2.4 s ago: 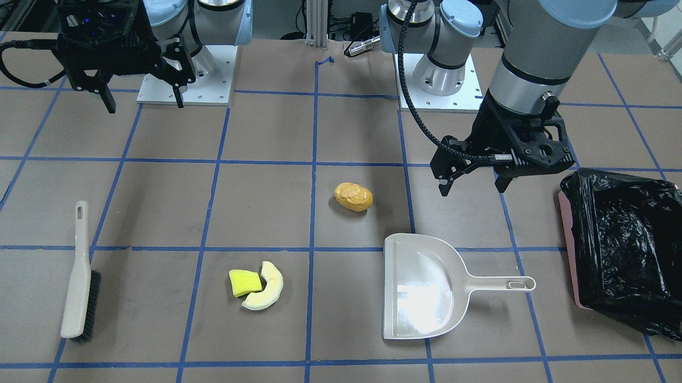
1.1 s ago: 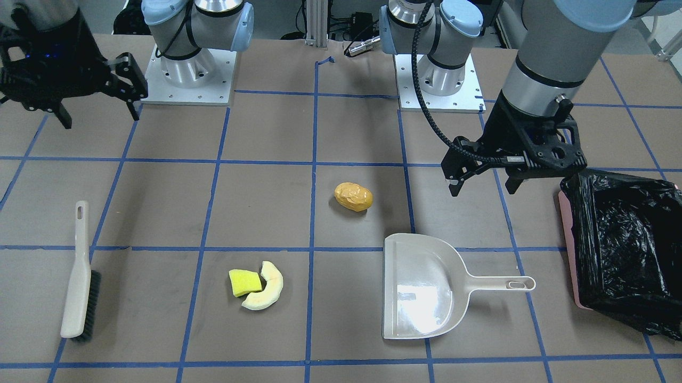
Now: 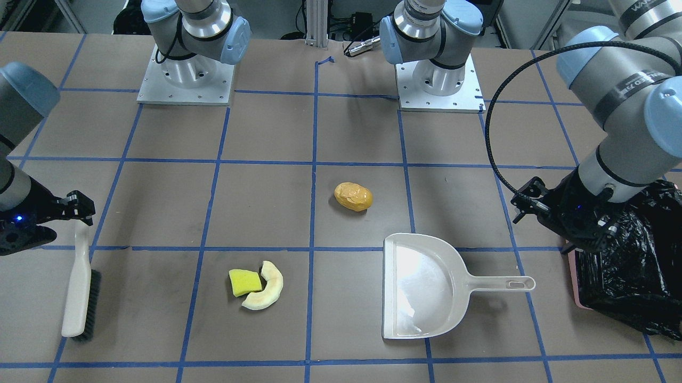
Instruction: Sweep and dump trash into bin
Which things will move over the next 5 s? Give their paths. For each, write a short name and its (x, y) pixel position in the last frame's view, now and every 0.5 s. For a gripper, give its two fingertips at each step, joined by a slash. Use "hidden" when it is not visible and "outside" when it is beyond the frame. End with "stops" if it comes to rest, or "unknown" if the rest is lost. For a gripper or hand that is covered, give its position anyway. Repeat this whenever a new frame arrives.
white hand brush: (79, 277) (79, 277) (90, 277) (124, 277) (161, 277) (215, 272) (275, 269) (367, 274) (375, 264) (354, 245) (293, 188)
white dustpan: (438, 286) (438, 286) (438, 286) (438, 286) (438, 286) (438, 286) (438, 287) (440, 289) (439, 283) (437, 270) (433, 225)
yellow sponge piece: (245, 282) (245, 282) (245, 282) (245, 282) (247, 282) (264, 286) (298, 290) (407, 291) (431, 284) (432, 271) (429, 229)
pale curved fruit slice: (265, 288) (265, 288) (265, 288) (265, 288) (267, 289) (282, 296) (312, 303) (415, 313) (437, 307) (437, 292) (432, 248)
robot's left gripper: (560, 249)/(516, 221) (555, 290)/(526, 250) (541, 306)/(524, 263) (521, 301)/(508, 261) (513, 297)/(505, 267) (511, 290)/(506, 272) (510, 291)/(503, 269) (508, 287)/(504, 273) (508, 286)/(504, 272) (509, 273)/(506, 259) (501, 232)/(499, 219)
robot's right gripper: (91, 222)/(46, 235) (99, 224)/(62, 235) (90, 226)/(77, 230) (99, 224)/(86, 227) (178, 216)/(165, 215) (238, 208)/(226, 206) (284, 215)/(273, 214) (358, 222)/(348, 224) (393, 219)/(382, 221) (355, 184)/(343, 184) (315, 134)/(303, 131)

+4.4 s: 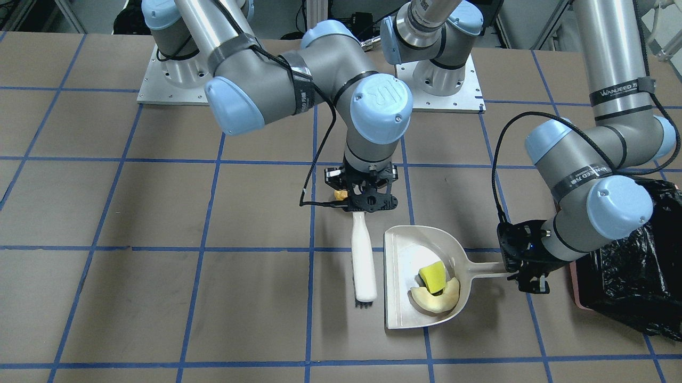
white hand brush: (362, 252) (300, 195) (310, 181) (338, 180) (389, 204) (383, 215) (301, 253) (228, 278) (171, 280) (113, 282) (103, 278)
white dustpan: (438, 276) (433, 231) (435, 218) (437, 212) (438, 212) (447, 217) (455, 223) (464, 227) (474, 228) (483, 228) (486, 230)
orange-brown potato: (354, 197) (354, 197) (354, 197) (366, 199) (414, 207) (420, 212) (432, 218) (435, 226) (421, 235) (407, 244) (397, 250)
yellow sponge piece: (433, 277) (430, 233) (431, 220) (433, 212) (439, 211) (446, 215) (456, 220) (465, 223) (474, 223) (483, 223) (484, 224)
pale curved fruit slice: (438, 298) (432, 253) (433, 239) (435, 232) (437, 233) (445, 237) (457, 242) (469, 245) (479, 245) (489, 245) (491, 246)
robot's left gripper: (509, 277)/(506, 263) (502, 236)/(500, 223) (501, 214)/(498, 201) (501, 213)/(499, 201) (502, 214)/(499, 202) (509, 214)/(505, 202) (512, 215)/(507, 203) (538, 214)/(532, 202) (566, 203)/(558, 191) (561, 205)/(553, 192) (549, 211)/(542, 198)
robot's right gripper: (362, 191)/(350, 192) (316, 138)/(305, 135) (323, 120)/(313, 116) (353, 134)/(343, 132) (406, 158)/(395, 157) (393, 164)/(383, 162) (334, 180)/(322, 178) (227, 220)/(214, 219) (133, 232)/(119, 231) (99, 231)/(85, 230) (102, 229)/(89, 229)

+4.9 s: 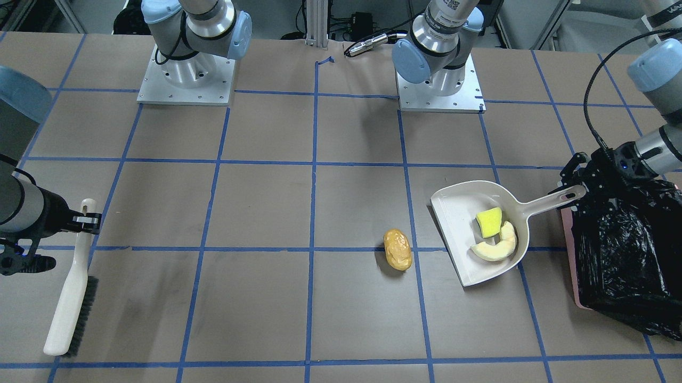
white hand brush: (72, 283) (175, 265) (278, 247) (352, 233) (399, 223) (414, 219) (407, 220) (398, 222) (378, 230) (380, 230) (392, 227)
white dustpan: (490, 229) (474, 232) (459, 236) (451, 237) stops
orange-brown potato: (397, 250) (397, 248) (397, 247) (408, 243) (430, 238) (435, 237) (426, 240) (416, 244) (398, 246) (402, 244) (417, 239)
yellow sponge piece: (489, 222) (472, 227) (456, 232) (451, 234) (457, 232) (458, 232) (455, 233) (452, 233) stops
pale curved fruit slice: (497, 245) (478, 250) (459, 255) (452, 258) (455, 258) (456, 259) (455, 259) stops
robot's left gripper: (555, 208)/(548, 195) (535, 218)/(530, 205) (521, 225)/(516, 212) (513, 224)/(510, 216) (507, 223)/(506, 221) (506, 222)/(506, 221) (505, 222)/(505, 221) (503, 222)/(503, 221) (496, 223)/(496, 222) (491, 223)/(491, 222) (490, 223)/(490, 222)
robot's right gripper: (98, 230)/(84, 229) (169, 221)/(156, 222) (288, 195)/(276, 196) (363, 174)/(352, 175) (410, 165)/(400, 166) (421, 163)/(410, 164) (405, 166)/(394, 167) (392, 169)/(381, 170) (370, 176)/(359, 177) (370, 176)/(359, 176) (392, 172)/(381, 172)

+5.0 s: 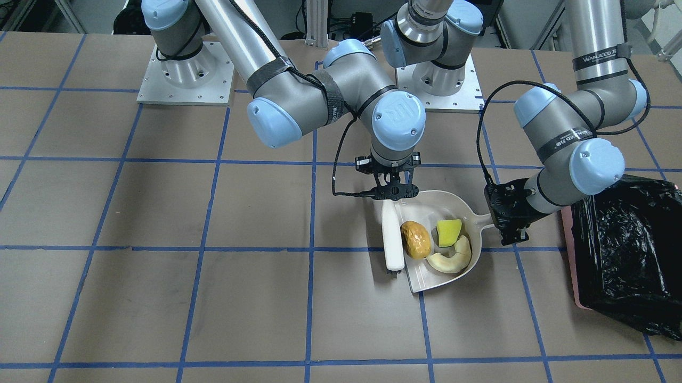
white hand brush: (392, 227) (387, 232) (381, 238) (351, 251) (235, 291) (127, 296) (69, 288) (70, 277) (74, 275) (78, 273) (80, 272)
white dustpan: (449, 237) (448, 237) (448, 237) (448, 238) (449, 239) (452, 239) (474, 241) (527, 237) (589, 218) (651, 199) (663, 191)
orange-brown potato: (417, 239) (420, 238) (423, 237) (426, 237) (428, 239) (431, 239) (455, 241) (512, 237) (583, 221) (653, 206) (645, 216)
yellow sponge piece: (449, 232) (448, 232) (448, 232) (448, 232) (451, 233) (454, 234) (477, 234) (530, 226) (596, 204) (662, 183) (661, 197)
pale curved fruit slice: (451, 257) (451, 257) (451, 257) (451, 257) (455, 258) (457, 260) (482, 262) (517, 264) hidden hidden hidden
robot's left gripper: (490, 223)/(490, 222) (490, 223)/(490, 223) (490, 223)/(490, 223) (487, 223)/(487, 223) (493, 224)/(493, 224) (495, 225)/(495, 225) (504, 228)/(504, 228) (571, 214)/(571, 214) (644, 179)/(644, 179) outside outside
robot's right gripper: (391, 172)/(380, 172) (408, 167)/(397, 167) (403, 171)/(392, 171) (364, 195)/(352, 195) (263, 227)/(250, 225) (147, 246)/(134, 244) (86, 234)/(73, 234) (89, 225)/(76, 225) (91, 224)/(78, 224) (92, 227)/(67, 226) (89, 228)/(43, 227)

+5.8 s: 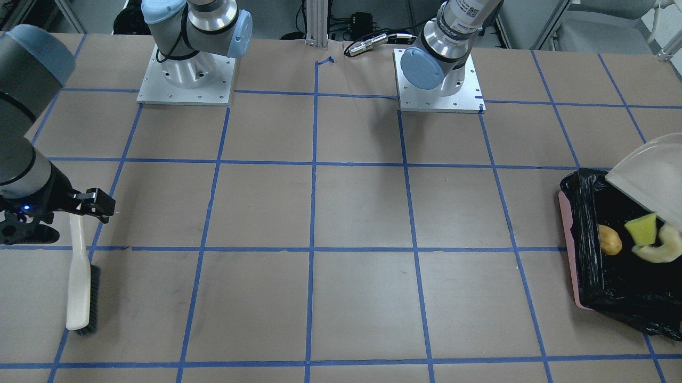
white dustpan: (667, 181) (662, 189) (615, 205) (541, 226) (478, 254) (454, 274) (449, 280) (446, 287) (449, 294) stops
orange-brown potato: (607, 239) (601, 248) (599, 251) (599, 251) (599, 251) hidden hidden hidden hidden hidden (599, 251)
yellow sponge piece: (641, 229) (611, 223) hidden hidden hidden hidden hidden hidden hidden hidden (599, 220)
pale curved fruit slice: (661, 248) (637, 266) (628, 273) stops
robot's left gripper: outside outside outside (627, 209)/(627, 209) (539, 250)/(539, 250) (512, 282)/(512, 282) (507, 291)/(507, 291) (504, 293)/(504, 293) (514, 298)/(509, 279) (525, 295)/(508, 257) (534, 258)/(507, 220)
robot's right gripper: (106, 219)/(54, 219) (147, 201)/(94, 202) (168, 193)/(114, 194) (183, 174)/(128, 173) (179, 166)/(123, 165) stops

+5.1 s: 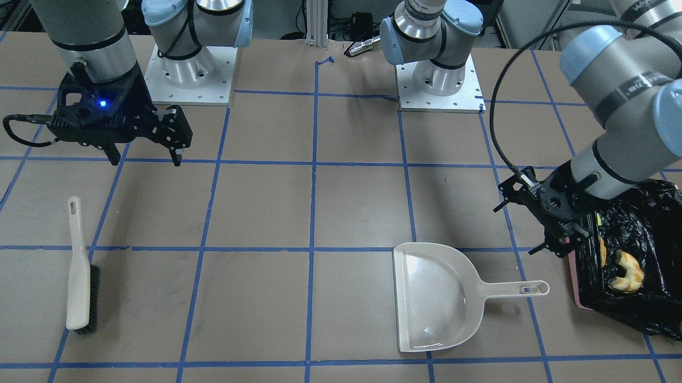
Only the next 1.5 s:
robot's left gripper: (527, 248)/(495, 211) (493, 196)/(448, 168) (508, 161)/(456, 152) (521, 147)/(469, 148)

